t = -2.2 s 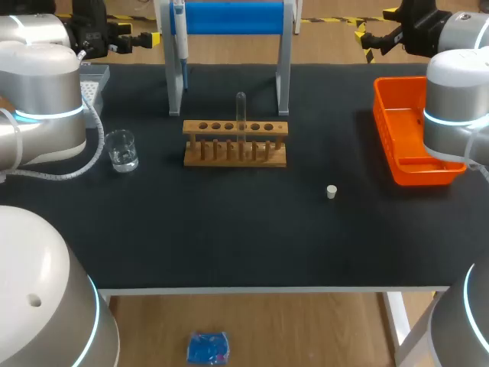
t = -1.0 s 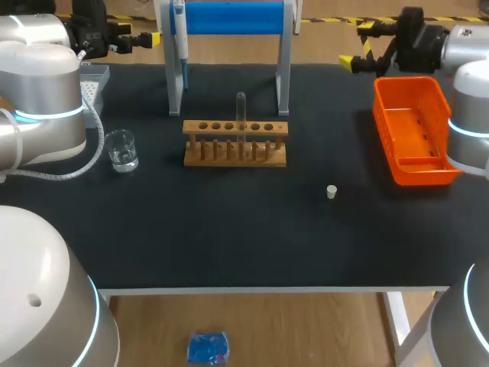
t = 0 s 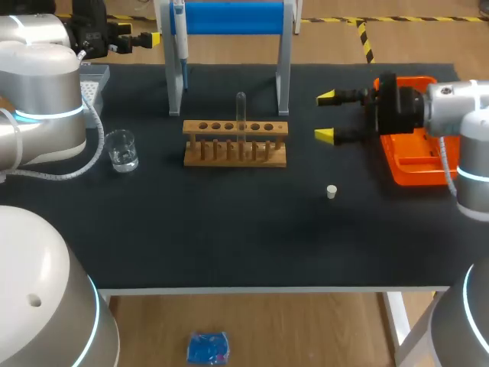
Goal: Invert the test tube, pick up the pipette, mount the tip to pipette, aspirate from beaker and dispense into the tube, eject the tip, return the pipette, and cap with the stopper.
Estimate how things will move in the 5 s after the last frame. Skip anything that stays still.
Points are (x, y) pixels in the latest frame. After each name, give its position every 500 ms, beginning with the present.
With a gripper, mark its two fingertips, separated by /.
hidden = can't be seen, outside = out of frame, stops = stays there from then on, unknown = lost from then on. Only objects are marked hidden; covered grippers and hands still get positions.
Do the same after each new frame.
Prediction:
robot's left gripper: (132, 27)/(157, 35) (132, 27)/(157, 35) (151, 28)/(176, 39) (178, 57)/(202, 77) (172, 92)/(193, 115) (175, 96)/(194, 120) stops
robot's right gripper: (313, 132)/(314, 103) (296, 136)/(302, 107) (297, 136)/(302, 107) (297, 136)/(302, 107) (297, 136)/(302, 107) (297, 136)/(302, 107) (297, 136)/(302, 107) (278, 127)/(281, 96) (260, 117)/(261, 90) (247, 118)/(245, 92) (238, 120)/(235, 94)

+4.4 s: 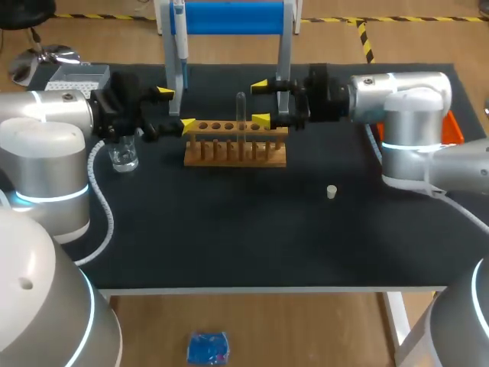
clear glass test tube: (241, 123) (241, 123) (241, 123) (241, 123) (241, 123) (241, 122) (242, 120) (243, 117) (243, 115) (243, 112) (243, 108)
robot's right gripper: (249, 117)/(248, 91) (239, 119)/(237, 93) (233, 123)/(231, 99) (232, 119)/(229, 102) (231, 117)/(229, 105) (231, 113)/(230, 108) (231, 112)/(230, 106) (232, 107)/(231, 101) (232, 105)/(231, 99) (232, 101)/(231, 95) (232, 97)/(231, 91)

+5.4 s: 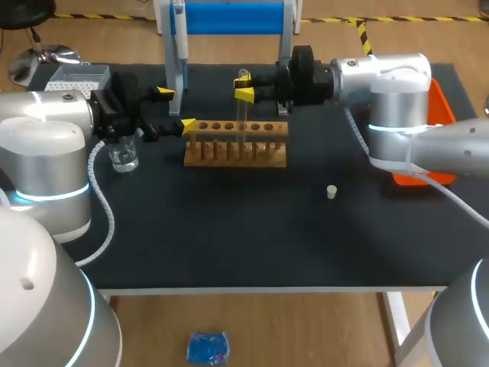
clear glass test tube: (242, 104) (247, 98) (252, 97) (252, 97) (254, 92) (254, 96) (257, 101) (262, 108) (265, 109) stops
robot's right gripper: (232, 92)/(231, 86) (237, 84)/(236, 77) (241, 82)/(240, 76) (241, 83)/(240, 76) (242, 66)/(240, 63) (238, 64)/(237, 65) (241, 77)/(241, 83) (247, 81)/(247, 88) stops

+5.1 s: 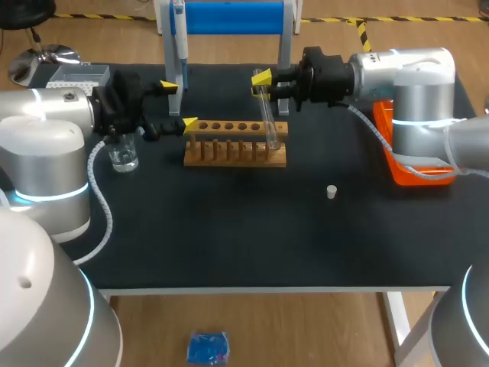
robot's left gripper: (179, 90)/(195, 118) (186, 88)/(196, 128) (185, 85)/(190, 128) (217, 83)/(215, 126) (234, 97)/(231, 131) (240, 105)/(237, 139) (267, 111)/(264, 143) (281, 109)/(276, 141) (284, 117)/(281, 137) (282, 124)/(281, 132) (282, 125)/(280, 132)

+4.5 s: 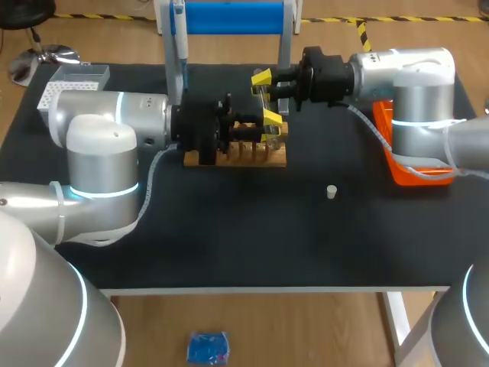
clear glass test tube: (266, 109) (266, 109) (265, 109) (265, 109) (265, 109) (265, 109) (265, 109) (263, 109) (259, 108) (258, 100) (257, 95)
robot's left gripper: (282, 124)/(281, 132) (282, 125)/(280, 132) (282, 125)/(280, 132) (282, 125)/(280, 132) (282, 125)/(280, 132) (282, 125)/(280, 132) (282, 125)/(280, 132) (282, 125)/(280, 132) (278, 120)/(277, 128) (273, 93)/(274, 103) (270, 84)/(271, 93)
robot's right gripper: (249, 82)/(249, 89) (250, 73)/(249, 98) (253, 67)/(250, 96) (294, 75)/(285, 87) (301, 96)/(293, 87) (305, 114)/(296, 87) (308, 133)/(298, 103) stops

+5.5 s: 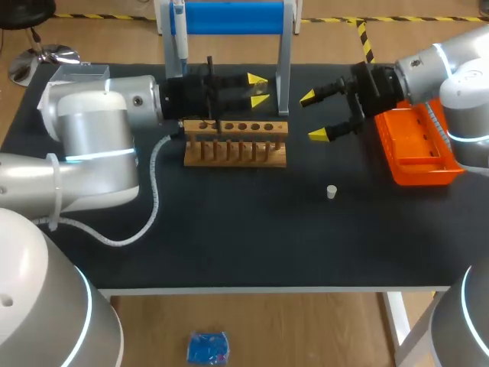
clear glass test tube: (255, 91) (241, 90) (240, 88) (243, 87) (241, 83) (241, 89) (240, 92) (240, 95) (239, 97) stops
robot's left gripper: (268, 84)/(269, 94) (255, 68)/(257, 76) (248, 57)/(252, 63) (253, 54)/(257, 59) (252, 53)/(254, 59) (250, 59)/(252, 64) (250, 62)/(251, 68) (248, 66)/(250, 71) (248, 70)/(249, 76) (248, 78)/(249, 83) (247, 81)/(248, 86)

